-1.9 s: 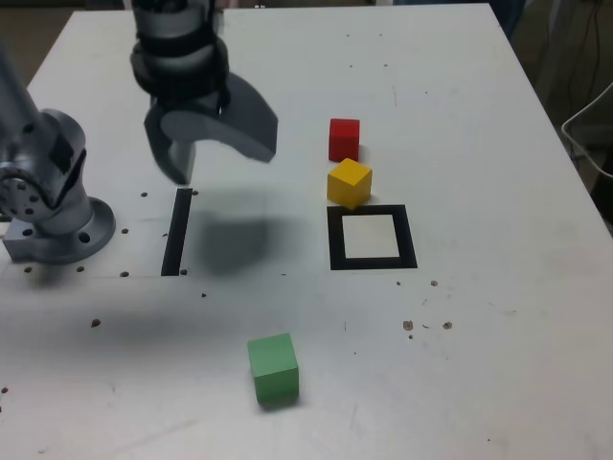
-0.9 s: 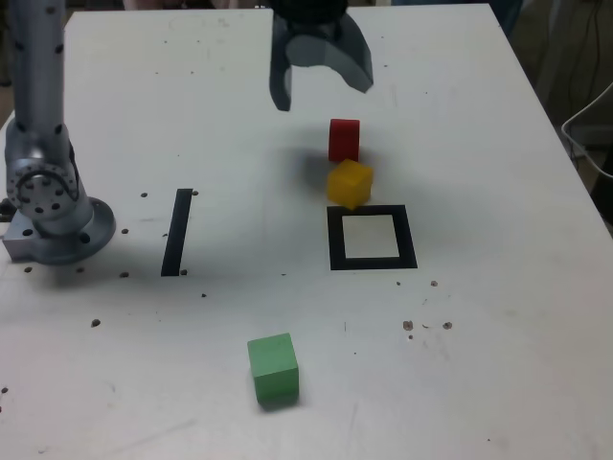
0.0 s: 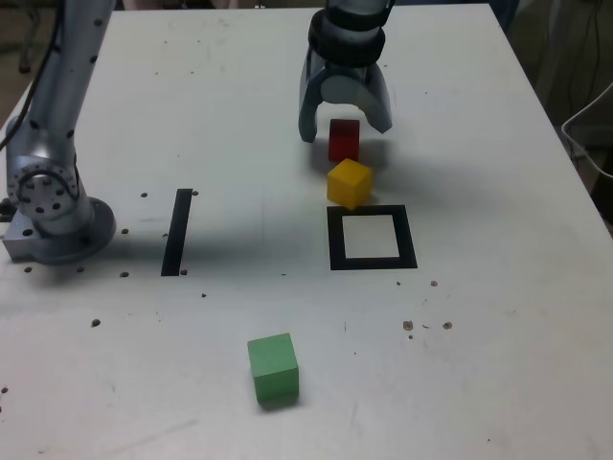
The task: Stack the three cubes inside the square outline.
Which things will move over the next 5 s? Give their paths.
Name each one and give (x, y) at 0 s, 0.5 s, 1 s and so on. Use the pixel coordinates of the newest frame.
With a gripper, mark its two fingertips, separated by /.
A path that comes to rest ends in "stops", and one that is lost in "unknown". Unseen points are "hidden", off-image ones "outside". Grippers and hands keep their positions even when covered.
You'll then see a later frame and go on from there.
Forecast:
red cube: (344, 140) (344, 140) (342, 140) (342, 144) (343, 150) (344, 156) (351, 179) (359, 206) (366, 224) (369, 228) (371, 231)
gripper: (373, 144)/(315, 133) (361, 149)/(323, 143) (347, 145)/(327, 142) (343, 138)/(330, 135) (347, 110)/(332, 109) (346, 140)/(329, 139) (359, 191)/(343, 190) (360, 215)/(344, 214) (368, 225)/(351, 224) (405, 229)/(349, 224) (425, 232)/(345, 224)

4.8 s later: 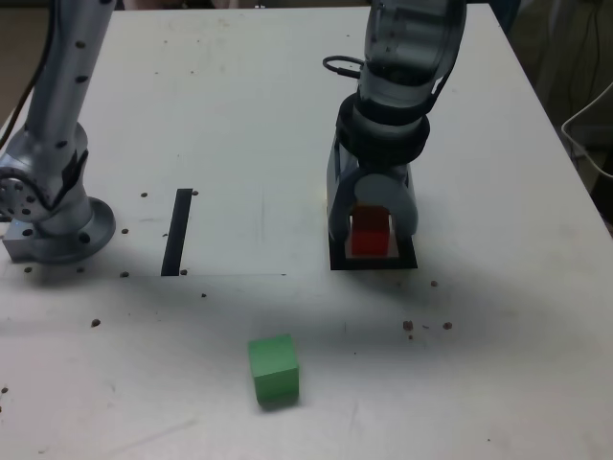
yellow cube: (350, 184) (350, 184) (350, 184) (350, 184) (350, 184) (350, 184) (342, 182) (333, 175) (343, 165) (358, 154) (366, 167)
gripper: (425, 232)/(345, 224) (414, 222)/(334, 212) (383, 178)/(303, 163) (358, 168)/(287, 133) (377, 202)/(312, 163) (371, 212)/(318, 181) (345, 190)/(321, 177) (337, 178)/(323, 171) (337, 168)/(330, 165) (356, 149)/(348, 147) (363, 161)/(355, 159)

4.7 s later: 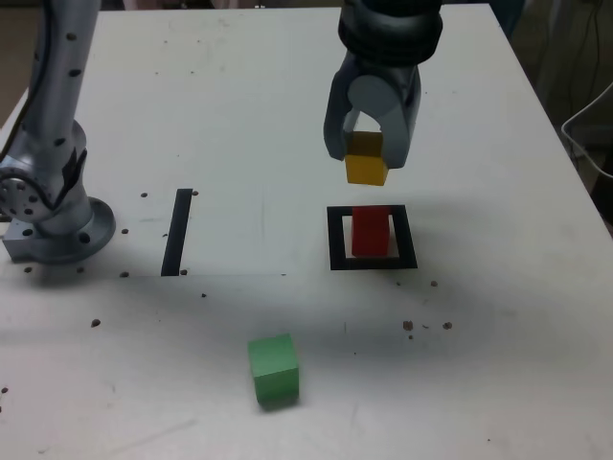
yellow cube: (367, 158) (365, 172) (367, 188) (369, 195) (375, 204) stops
gripper: (365, 152)/(357, 150) (358, 164)/(350, 162) (362, 183)/(353, 181) (368, 191)/(354, 187) (436, 211)/(353, 190) (435, 210)/(352, 189) (436, 211)/(353, 191) (382, 182)/(291, 161) (333, 251)/(231, 241) (313, 355)/(217, 346) (292, 361)/(227, 354)

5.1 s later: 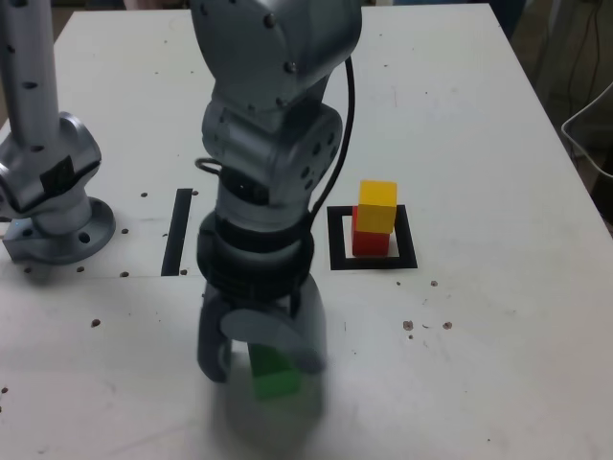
green cube: (274, 369) (274, 369) (272, 360) (280, 252) (333, 180) (365, 149) (370, 164) (374, 176) stops
gripper: (298, 367)/(235, 362) (299, 386)/(253, 382) (281, 369)/(259, 367) (291, 266)/(270, 263) (348, 169)/(328, 166) (373, 163)/(354, 161) (378, 180)/(360, 178) (396, 191)/(362, 187) (445, 190)/(353, 180) (437, 168)/(343, 160) (366, 153)/(271, 141)

